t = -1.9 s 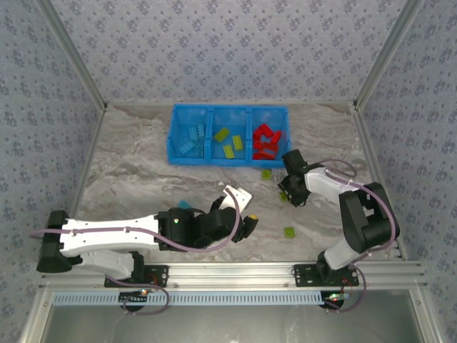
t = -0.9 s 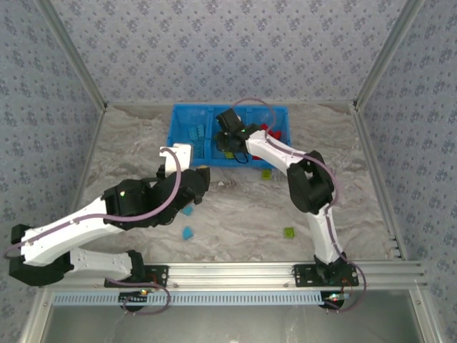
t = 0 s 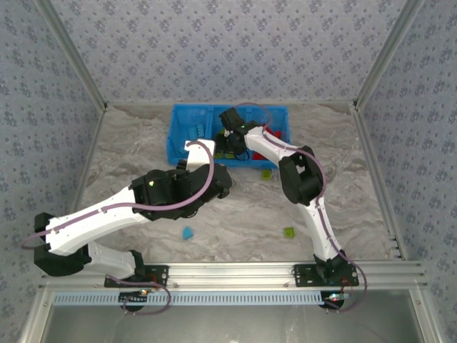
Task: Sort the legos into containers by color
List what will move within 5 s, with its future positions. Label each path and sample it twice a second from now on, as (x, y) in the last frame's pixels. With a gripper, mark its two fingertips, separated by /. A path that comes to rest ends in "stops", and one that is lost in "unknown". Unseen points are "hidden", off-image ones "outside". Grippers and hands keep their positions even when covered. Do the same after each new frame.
long blue lego brick: hidden (186, 208) (186, 208) (186, 208) (186, 208) hidden hidden hidden hidden (181, 134) (181, 134)
robot's left gripper: (195, 163)/(217, 166) (176, 186)/(197, 184) (165, 216)/(183, 205) (177, 215)/(191, 202) (183, 209)/(188, 205) (181, 152)/(186, 150) (182, 135)/(188, 134) (183, 132)/(188, 132) (179, 137)/(190, 136) (179, 120)/(192, 119) (211, 167)/(226, 170)
robot's right gripper: (217, 149)/(229, 150) (222, 150)/(237, 148) (207, 244)/(217, 224) (195, 252)/(203, 231) (190, 250)/(198, 228) (173, 179)/(188, 161) (173, 167)/(188, 150) (181, 157)/(197, 142) (182, 160)/(198, 145) (219, 157)/(238, 148) (263, 178)/(281, 178)

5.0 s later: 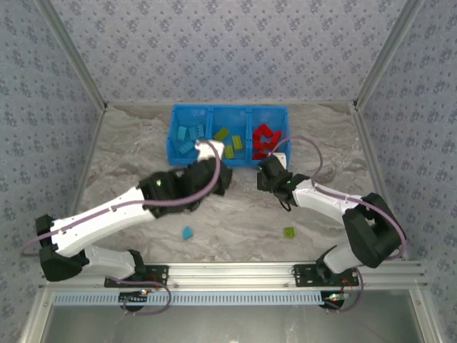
robot's left gripper: (211, 165)/(225, 169) (237, 201)/(251, 207) (237, 199)/(252, 205) (228, 195)/(244, 201) (207, 165)/(223, 167) (212, 167)/(229, 170) (213, 168)/(230, 171) (203, 188)/(219, 189) (170, 235)/(186, 228) (179, 240)/(194, 230) (185, 239)/(193, 234)
robot's right gripper: (263, 178)/(281, 178) (259, 177)/(275, 178) (260, 172)/(269, 173) (250, 172)/(258, 172) (226, 142)/(234, 142) (224, 137)/(231, 136) (221, 140)/(233, 139) (232, 122)/(247, 120) (226, 210)/(236, 191) (219, 262)/(223, 240) (212, 265)/(216, 243)

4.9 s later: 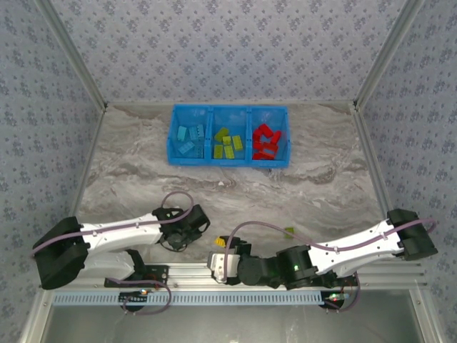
robot's left gripper: (184, 240)/(194, 234) (183, 218)/(190, 213) (183, 149)/(190, 146) (187, 145)/(194, 142) (187, 154)/(195, 151) (185, 149)/(197, 144) (183, 165)/(198, 161) (235, 216)/(249, 225) (255, 215)/(269, 225) (261, 219)/(275, 228) (263, 219)/(277, 229)
robot's right gripper: (212, 265)/(216, 243) (205, 244)/(212, 223) (161, 182)/(174, 164) (161, 165)/(175, 147) (164, 167)/(178, 151) (169, 168)/(184, 151) (223, 178)/(241, 168) (275, 197)/(295, 197) (284, 226)/(303, 228) (283, 230)/(297, 232) (284, 228)/(292, 229)

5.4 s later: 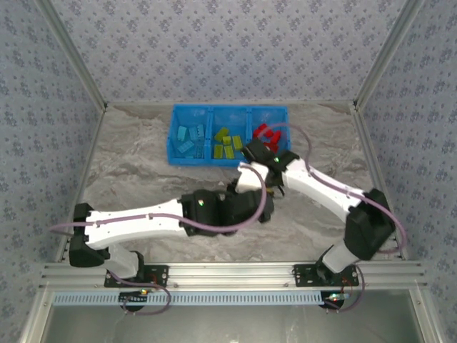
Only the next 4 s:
robot's left gripper: (249, 184)/(266, 191) (198, 140)/(215, 139) (203, 136)/(219, 136) (204, 137)/(220, 137) (171, 144)/(187, 140) (127, 176)/(151, 162) (120, 180)/(146, 175) (125, 167)/(149, 163) (123, 170)/(147, 165)
robot's right gripper: (253, 181)/(260, 181) (224, 133)/(232, 132) (230, 128)/(239, 127) (228, 124)/(238, 123) (244, 117)/(258, 117) (294, 161)/(325, 164) (304, 170)/(331, 173) (304, 155)/(330, 156) (306, 167)/(330, 169)

